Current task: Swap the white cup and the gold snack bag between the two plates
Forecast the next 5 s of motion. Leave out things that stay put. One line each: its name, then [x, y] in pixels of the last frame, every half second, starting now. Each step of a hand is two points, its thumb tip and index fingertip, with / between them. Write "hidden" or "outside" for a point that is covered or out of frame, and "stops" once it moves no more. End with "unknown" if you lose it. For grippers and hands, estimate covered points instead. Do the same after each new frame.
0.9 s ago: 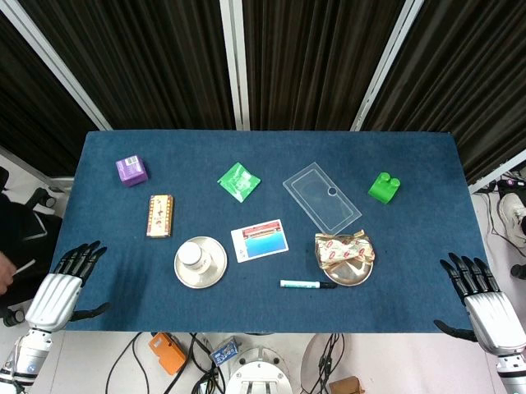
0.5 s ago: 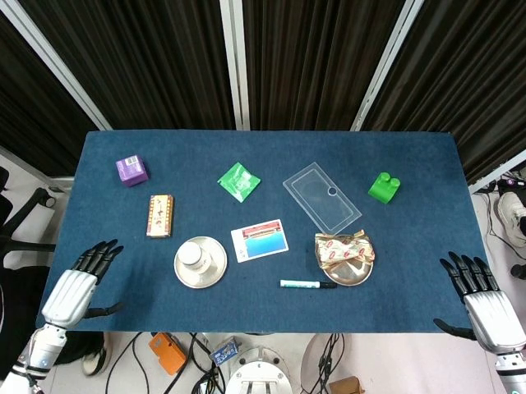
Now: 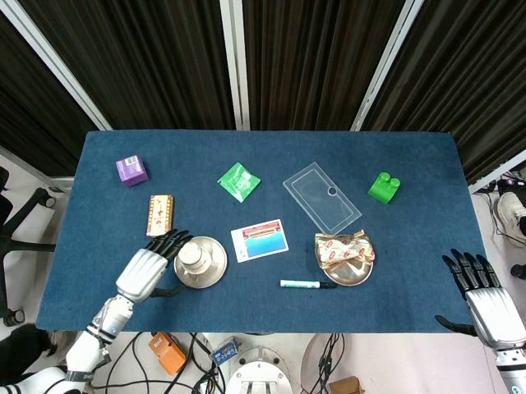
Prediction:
white cup: [194, 257] [195, 255] [202, 247] [228, 228] [247, 223] stops
gold snack bag: [344, 250] [344, 250] [344, 250] [344, 250] [344, 250] [344, 250] [344, 250] [347, 250] [316, 257] [273, 269] [273, 269]
left robot hand: [182, 287]/[192, 236] [203, 275]/[211, 238] [211, 259]/[216, 235] [236, 236]/[239, 216] [255, 240]/[265, 203] [244, 247]/[260, 199] [178, 259]/[187, 209] [168, 262]/[175, 211] [159, 259]/[163, 206] [154, 257]/[155, 203] [152, 254]/[153, 200]
right robot hand: [436, 316]/[443, 256] [438, 315]/[447, 255] [438, 316]/[447, 255] [440, 314]/[450, 253] [438, 311]/[446, 250] [415, 303]/[415, 243] [348, 268]/[336, 230] [352, 264]/[342, 236] [325, 271]/[311, 241] [278, 276]/[258, 247] [283, 263]/[258, 214]

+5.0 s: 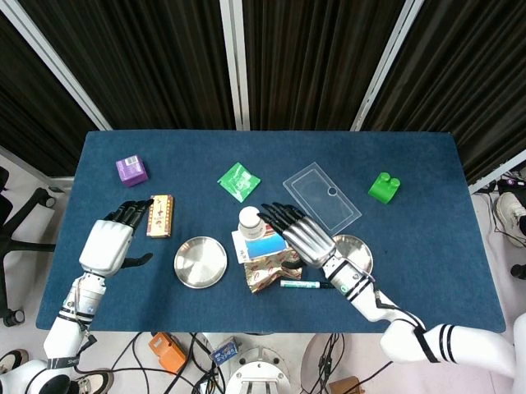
white cup: [251, 223] [251, 223] [257, 224] [279, 215] [320, 234] [348, 252] stops
gold snack bag: [273, 269] [273, 269] [273, 269] [273, 269] [273, 269] [273, 269] [273, 269] [273, 269] [274, 265] [264, 254] [232, 257]
left robot hand: [152, 254]/[153, 200] [149, 251]/[149, 197] [147, 252]/[148, 197] [148, 261]/[151, 206] [155, 271]/[162, 217] [169, 281]/[180, 226] [205, 293]/[220, 240] [257, 300]/[277, 253] [263, 288]/[280, 256] [252, 273]/[262, 246] [221, 274]/[229, 248]
right robot hand: [283, 263]/[258, 214] [269, 246]/[249, 208] [265, 233]/[250, 204] [289, 225]/[277, 195] [331, 244]/[320, 215] [363, 268]/[351, 230] [382, 279]/[373, 222] [419, 288]/[424, 228] [430, 292]/[439, 232] [429, 292]/[438, 232] [427, 295]/[434, 234]

